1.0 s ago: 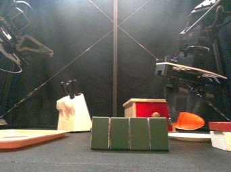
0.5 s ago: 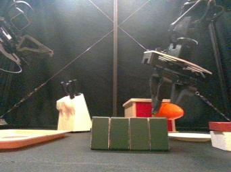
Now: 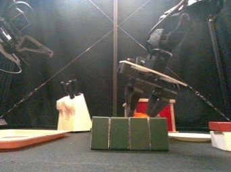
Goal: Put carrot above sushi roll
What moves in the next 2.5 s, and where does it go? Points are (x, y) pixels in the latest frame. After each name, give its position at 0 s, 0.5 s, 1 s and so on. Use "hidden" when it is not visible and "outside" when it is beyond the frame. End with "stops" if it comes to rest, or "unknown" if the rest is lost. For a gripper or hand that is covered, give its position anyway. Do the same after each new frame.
robot's right gripper: (140, 110) (127, 117) (126, 118) (126, 117) (129, 117) (128, 112)

